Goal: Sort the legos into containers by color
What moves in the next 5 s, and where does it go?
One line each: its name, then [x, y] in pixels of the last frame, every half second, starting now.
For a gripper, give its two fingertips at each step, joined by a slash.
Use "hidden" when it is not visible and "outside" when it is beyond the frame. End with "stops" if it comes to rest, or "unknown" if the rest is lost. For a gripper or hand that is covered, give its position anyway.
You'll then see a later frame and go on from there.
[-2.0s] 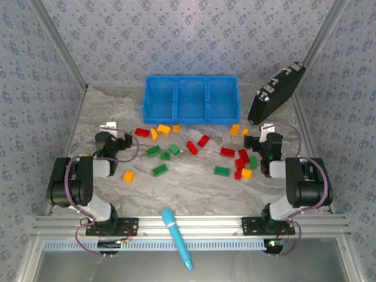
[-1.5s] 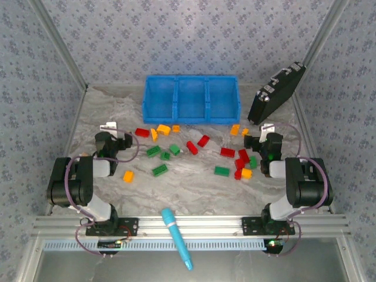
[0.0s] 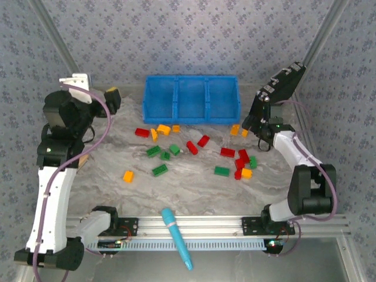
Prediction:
small yellow brick: [245, 132] [245, 132] [245, 133] [246, 134] [246, 134] hidden hidden hidden hidden hidden [189, 111]
robot's left gripper: [86, 89]/[114, 89] [107, 105]/[132, 112] [109, 106]/[134, 113] [111, 106]/[136, 114] [108, 109]/[133, 117] [102, 114]/[128, 123] [101, 115]/[128, 125] [101, 117]/[128, 127] [104, 116]/[130, 126] [107, 116]/[132, 126] [108, 116]/[133, 126]
robot's right gripper: [247, 124]/[262, 133] [244, 128]/[257, 136] [243, 129]/[253, 135] [246, 130]/[250, 132] [246, 131]/[250, 132] [238, 119]/[242, 120] [208, 99]/[213, 99] [195, 101]/[199, 99] [214, 101]/[218, 101] [195, 97]/[199, 96] [186, 105]/[190, 104]

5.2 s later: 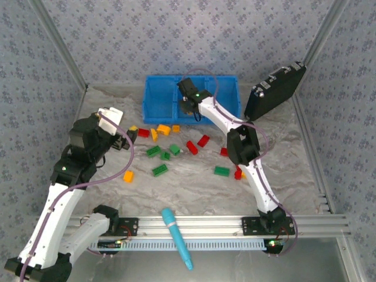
square green brick: [175, 149] [175, 149] [175, 150] [176, 150] [177, 150] [191, 132] [205, 114] [217, 100] [217, 101] [217, 103] [214, 104]
robot's left gripper: [108, 116]/[133, 126] [106, 116]/[131, 126] [106, 118]/[132, 129] [104, 122]/[130, 133] [104, 122]/[130, 134] [89, 100]/[119, 111] [100, 92]/[129, 102] [122, 86]/[148, 96] [123, 112]/[144, 115] [125, 147]/[145, 147] [120, 174]/[139, 168]
robot's right gripper: [186, 107]/[192, 105] [185, 114]/[194, 111] [166, 140]/[180, 136] [168, 146]/[180, 142] [172, 147]/[178, 145] [177, 138]/[183, 136] [206, 103]/[212, 102] [212, 97]/[218, 96] [214, 96]/[220, 95] [211, 99]/[222, 98] [202, 99]/[216, 96]

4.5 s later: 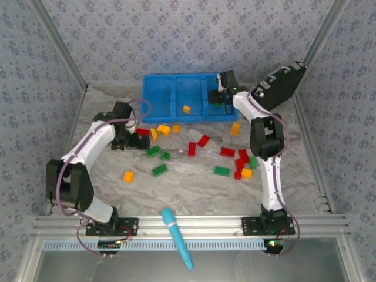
square green brick: [217, 103] [214, 104] [211, 105] stops
square yellow brick: [128, 176] hidden hidden hidden hidden hidden hidden hidden [194, 108] stops
robot's left gripper: [125, 148]/[145, 147] [119, 174]/[139, 168] [119, 182]/[135, 175] [124, 178]/[134, 174] [130, 173]/[136, 171] [148, 121]/[155, 119] [176, 106]/[182, 105] [186, 97]/[195, 96] [185, 98]/[197, 98] [180, 79]/[194, 82] [164, 92]/[180, 97]
robot's right gripper: [211, 99]/[222, 98] [201, 99]/[216, 96] [212, 103]/[229, 99] [235, 123]/[254, 122] [244, 142]/[259, 148] [243, 143]/[257, 148] [242, 143]/[256, 147] [237, 137]/[251, 139] [231, 134]/[244, 134] [230, 128]/[243, 128] [233, 129]/[243, 129]

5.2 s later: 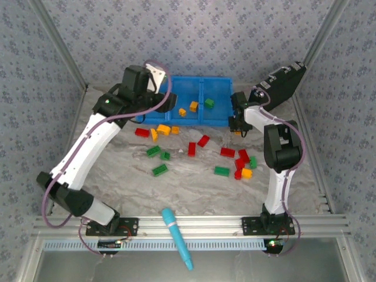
rectangular yellow brick: [237, 129] [238, 131] [238, 132] [238, 132] [238, 132] hidden hidden hidden [214, 88] hidden hidden
robot's left gripper: [156, 92]/[172, 97] [134, 99]/[152, 104] [132, 99]/[150, 104] [132, 97]/[151, 101] [131, 96]/[150, 101] [129, 96]/[149, 101] [129, 95]/[149, 101] [127, 96]/[147, 102] [120, 102]/[141, 110] [123, 130]/[143, 137] [139, 162]/[156, 165]
robot's right gripper: [235, 129]/[241, 129] [236, 131]/[241, 130] [235, 131]/[243, 130] [235, 130]/[243, 129] [234, 131]/[243, 130] [238, 139]/[247, 138] [240, 139]/[246, 138] [240, 132]/[245, 132] [217, 99]/[222, 98] [187, 101]/[192, 100] [182, 110]/[190, 108]

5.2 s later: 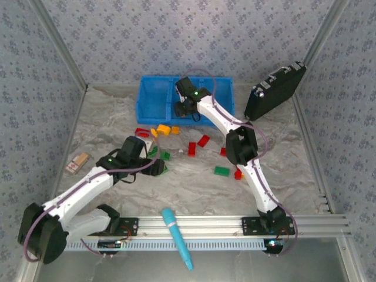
long green brick: [160, 170] hidden [160, 170] [161, 171] [163, 179] [165, 190] [168, 193] [171, 193] [174, 193] [173, 196] [177, 188]
robot's left gripper: [145, 162]/[161, 165] [148, 170]/[166, 170] [155, 168]/[173, 168] [156, 168]/[170, 169] [163, 159]/[176, 160] [178, 129]/[193, 133] [150, 178]/[167, 172] [162, 191]/[174, 181] [167, 192]/[178, 180] [166, 197]/[178, 186] [169, 198]/[176, 193]
robot's right gripper: [179, 112]/[189, 109] [183, 111]/[196, 106] [199, 120]/[213, 116] [209, 118]/[223, 114] [226, 116]/[242, 114] [240, 137]/[257, 137] [231, 146]/[247, 146] [226, 145]/[242, 145] [227, 144]/[243, 144] stops

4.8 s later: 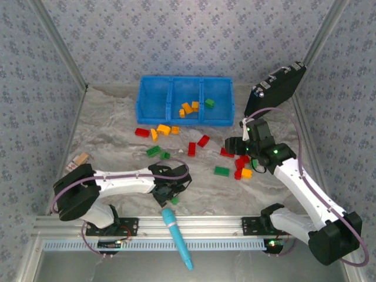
long green brick: [172, 197] [183, 174] [205, 126] [216, 109] [216, 115] [216, 115] [216, 115] [216, 115] [216, 115] hidden hidden
robot's left gripper: [166, 200]/[178, 190] [172, 192]/[175, 189] [203, 114]/[207, 111] [211, 108]/[215, 105] [211, 107]/[219, 102] [196, 76]/[210, 73] [120, 104]/[142, 107] [116, 119]/[137, 121] [112, 135]/[130, 127] [126, 143]/[136, 129] [137, 143]/[146, 129]
robot's right gripper: [228, 143]/[244, 142] [232, 144]/[248, 143] [238, 147]/[254, 150] [231, 140]/[246, 142] [229, 141]/[244, 141] [214, 171]/[221, 157] [220, 184]/[223, 165] [221, 184]/[223, 167] [220, 177]/[220, 171] [212, 156]/[213, 149] [211, 116]/[213, 111]

